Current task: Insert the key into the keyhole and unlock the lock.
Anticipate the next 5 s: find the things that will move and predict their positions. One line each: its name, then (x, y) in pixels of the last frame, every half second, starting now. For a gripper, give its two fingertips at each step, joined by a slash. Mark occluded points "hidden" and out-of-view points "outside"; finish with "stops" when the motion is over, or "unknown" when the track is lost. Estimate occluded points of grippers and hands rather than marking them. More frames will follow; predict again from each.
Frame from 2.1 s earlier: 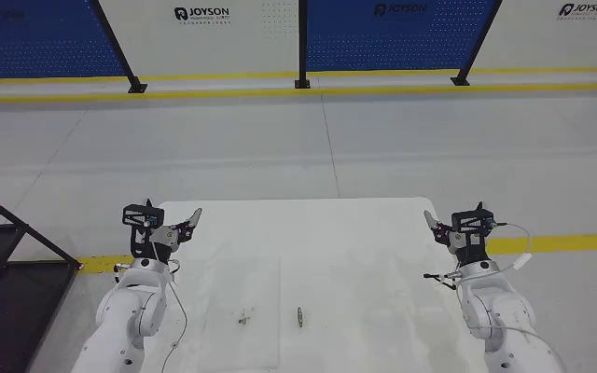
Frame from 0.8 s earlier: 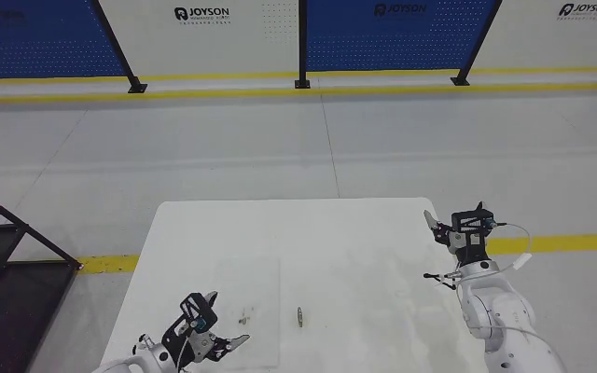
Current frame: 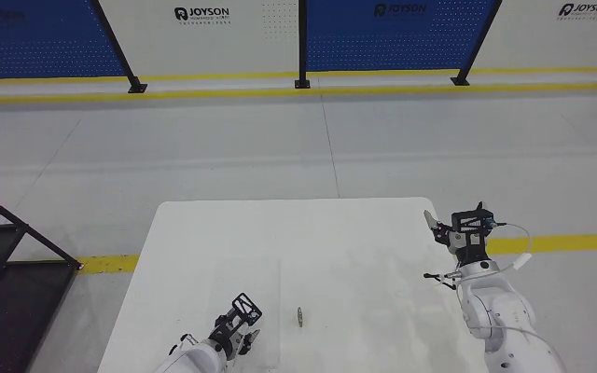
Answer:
small metal key: hidden hidden hidden hidden hidden hidden hidden (221, 282) (207, 282) (197, 283) (197, 283)
robot's left gripper: (233, 307)/(261, 337) (240, 307)/(255, 323) (240, 310)/(253, 325) (242, 313)/(250, 322) (246, 313)/(247, 313) (244, 311)/(244, 311) (239, 307)/(240, 307) (231, 282)/(232, 283) (199, 281)/(199, 282) (191, 283)/(192, 283) (191, 283)/(192, 283)
robot's right gripper: (423, 214)/(483, 207) (423, 214)/(483, 207) (423, 214)/(483, 207) (423, 214)/(483, 207) (423, 214)/(483, 207) (423, 214)/(483, 207) (423, 214)/(483, 207) (423, 214)/(483, 207) (404, 232)/(461, 218) (320, 330)/(355, 284) (292, 348)/(324, 303)

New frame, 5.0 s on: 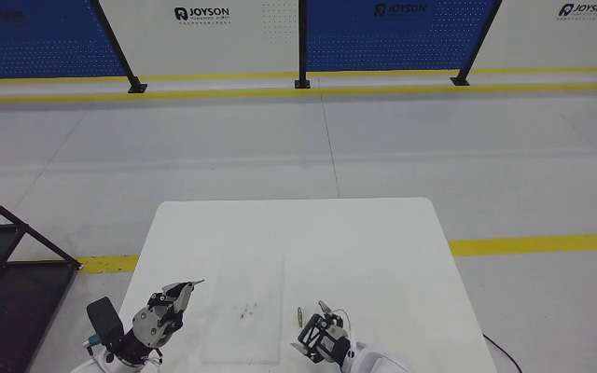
small metal key: (197, 283) (197, 283) (197, 283) (208, 278) (212, 271) (216, 265) (220, 258) (242, 262) (248, 263) (254, 266) (255, 268)
brass padlock: (299, 317) (299, 317) (299, 315) (310, 286) (305, 280) (300, 274) (295, 268) (281, 259) stops
robot's left gripper: (191, 283)/(192, 283) (191, 283)/(192, 283) (191, 283)/(192, 283) (201, 278)/(201, 278) (215, 270)/(216, 271) (215, 270)/(216, 271) (212, 258)/(212, 258) (232, 262)/(232, 262) (239, 261)/(239, 261) (245, 266)/(245, 267) (246, 267)/(246, 267)
robot's right gripper: (292, 348)/(324, 303) (288, 335)/(313, 304) (298, 312)/(299, 311) (305, 284)/(306, 283) (307, 282)/(308, 281) (307, 282)/(308, 281) (290, 265)/(290, 264) (277, 256)/(277, 255) stops

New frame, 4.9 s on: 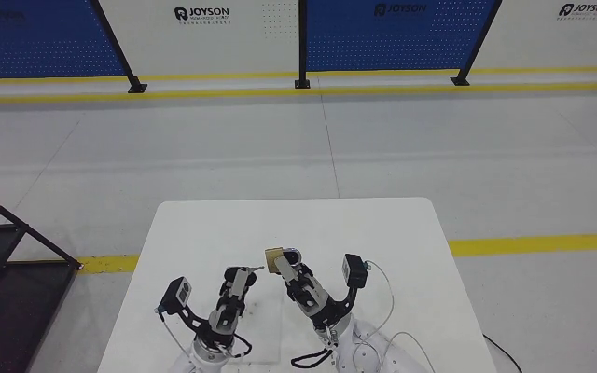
small metal key: (255, 269) (256, 267) (258, 265) (260, 265) (261, 266) (260, 265) (262, 266) (266, 267) (269, 268) (268, 271) (267, 273)
robot's left gripper: (245, 268)/(245, 268) (246, 263)/(246, 264) (250, 262)/(250, 263) (252, 262)/(252, 262) (254, 264)/(254, 264) (252, 261)/(252, 262) (254, 260)/(254, 261) (254, 251)/(249, 277) (259, 262)/(259, 283) (262, 267)/(261, 279) (260, 274)/(260, 274)

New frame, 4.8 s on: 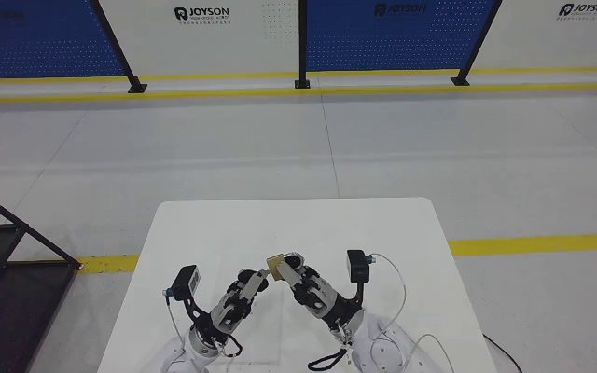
robot's left gripper: (261, 273)/(261, 274) (260, 275)/(260, 275) (264, 277)/(264, 277) (263, 275)/(264, 276) (263, 276)/(263, 276) (263, 275)/(263, 276) (252, 275)/(257, 295) (260, 275)/(259, 285) (262, 277)/(262, 280) (264, 276)/(264, 277) (268, 276)/(268, 277)

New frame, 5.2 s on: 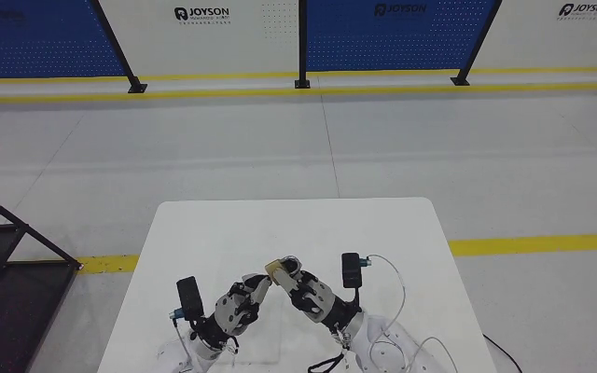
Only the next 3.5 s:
small metal key: (271, 277) (270, 276) (270, 274) (277, 269) (278, 276) (256, 316) (247, 332) (248, 332)
brass padlock: (281, 269) (281, 269) (283, 267) (291, 262) (291, 269) (263, 307) (250, 321) (250, 320)
robot's left gripper: (269, 276)/(269, 277) (268, 278)/(268, 279) (268, 276)/(269, 276) (243, 262)/(277, 292) (197, 262)/(228, 314) (165, 265)/(186, 304) stops
robot's right gripper: (274, 270)/(274, 269) (275, 268)/(275, 267) (275, 268)/(275, 267) (281, 263)/(281, 263) (299, 253)/(300, 253) (260, 309)/(260, 308) (246, 329)/(247, 328) (229, 339)/(261, 311)

